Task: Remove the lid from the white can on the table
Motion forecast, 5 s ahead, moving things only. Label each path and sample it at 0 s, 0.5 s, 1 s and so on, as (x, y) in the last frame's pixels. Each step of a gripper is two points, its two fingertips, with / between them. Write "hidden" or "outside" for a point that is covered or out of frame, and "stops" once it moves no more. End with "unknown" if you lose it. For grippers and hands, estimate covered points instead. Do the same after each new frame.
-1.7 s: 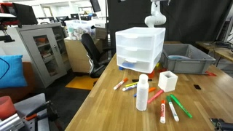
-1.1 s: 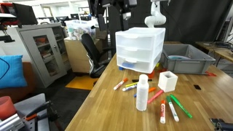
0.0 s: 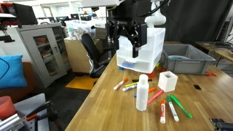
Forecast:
white spray can: (142, 95) (142, 95) (142, 95) (142, 95) (142, 95) (143, 95) (143, 95) (143, 94) (140, 94) (137, 95) (143, 98)
gripper: (135, 56)/(117, 50) (146, 76)/(129, 66) (153, 82)/(136, 72) (153, 82)/(138, 74) (147, 83)/(140, 79) (149, 82)/(141, 77) (148, 82)/(141, 78) (149, 81)/(142, 77) (145, 80)/(139, 76) (144, 82)/(138, 78) (148, 85)/(141, 80)

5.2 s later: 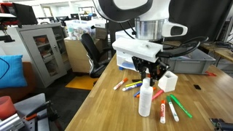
white spray can: (146, 100) (146, 97) (142, 96) (137, 95) (134, 97) (131, 97) stops
white plastic lid: (147, 82) (147, 80) (143, 78) (139, 78) (135, 80) (132, 81) (130, 81) stops
gripper: (151, 85)/(144, 81) (150, 81)/(143, 78) (150, 82)/(142, 78) (144, 78)/(136, 74) (140, 83)/(133, 79) (137, 82)/(130, 78) (137, 81)/(126, 74) (137, 81)/(126, 74) (142, 82)/(126, 72) (141, 86)/(125, 75) (140, 85)/(128, 77)

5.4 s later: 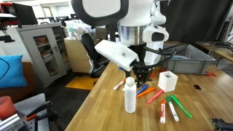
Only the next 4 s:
white plastic lid: (130, 81) (132, 81) (132, 78) (133, 73) (127, 67) (113, 71) (105, 82) (103, 92) (101, 103)
gripper: (139, 86)/(128, 78) (136, 85)/(130, 80) (136, 84)/(130, 80) (138, 77)/(131, 73) (133, 68)/(126, 66) (115, 72)/(110, 69) (106, 88)/(101, 85) (103, 104)/(98, 101) (107, 104)/(97, 99)

